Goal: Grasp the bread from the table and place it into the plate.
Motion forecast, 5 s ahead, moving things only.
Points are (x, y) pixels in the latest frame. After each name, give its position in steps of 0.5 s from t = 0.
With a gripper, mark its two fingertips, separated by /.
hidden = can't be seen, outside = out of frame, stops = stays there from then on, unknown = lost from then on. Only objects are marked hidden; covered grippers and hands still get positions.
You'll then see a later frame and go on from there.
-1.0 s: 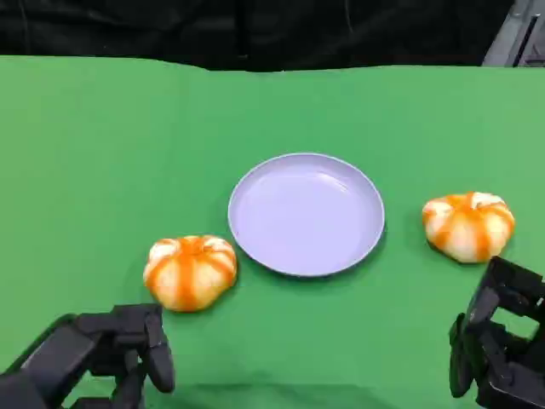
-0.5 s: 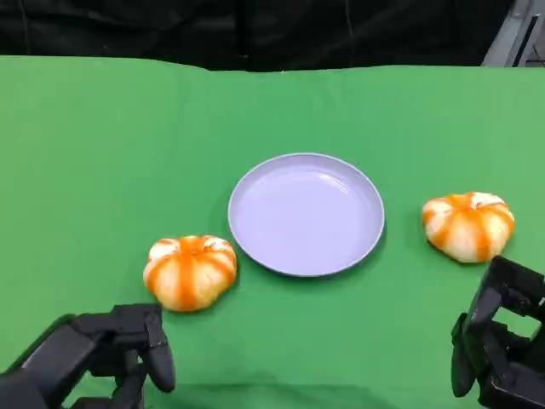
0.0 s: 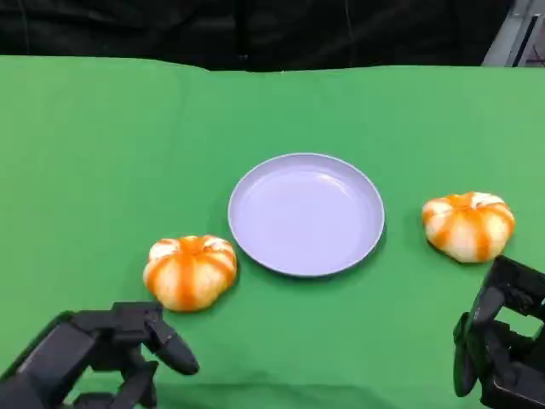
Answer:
orange-striped bread: (190, 273) (190, 273) (190, 273) (190, 273) (190, 273) (190, 273) (190, 273) (192, 269) (194, 265) (196, 262) (198, 262)
left gripper: (154, 364)/(195, 371) (195, 352)/(207, 244) (194, 348)/(207, 240) (193, 344)/(206, 237) (196, 324)/(202, 231) (197, 317)/(200, 231) (192, 313)/(192, 229) (194, 308)/(194, 230) (198, 303)/(199, 232) (199, 298)/(202, 233) (200, 298)/(207, 240)

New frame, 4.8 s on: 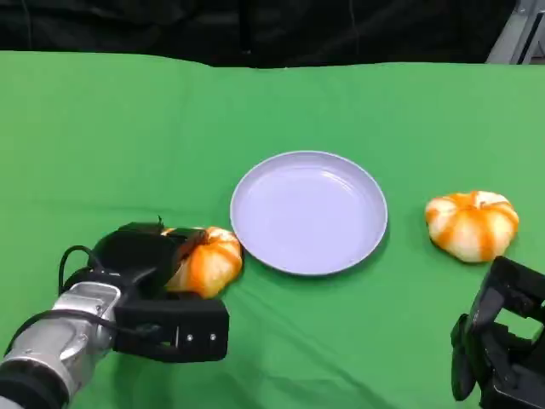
orange-striped bread: (197, 262) (201, 262) (175, 250) (215, 187) (262, 187) (293, 198) (301, 190) (301, 172) (302, 185) (324, 207) (343, 213)
left gripper: (198, 297)/(205, 235) (202, 299)/(210, 248) (178, 291)/(181, 238) (220, 234)/(215, 178) (259, 231)/(266, 176) (279, 238)/(301, 187) (271, 245)/(310, 181) (261, 241)/(308, 162) (265, 236)/(304, 168) (289, 227)/(316, 177) (309, 213)/(332, 181)
right gripper: (464, 317)/(460, 399) (465, 316)/(461, 398) (462, 314)/(457, 397) (462, 315)/(458, 397) (454, 315)/(448, 397) (446, 316)/(439, 399) stops

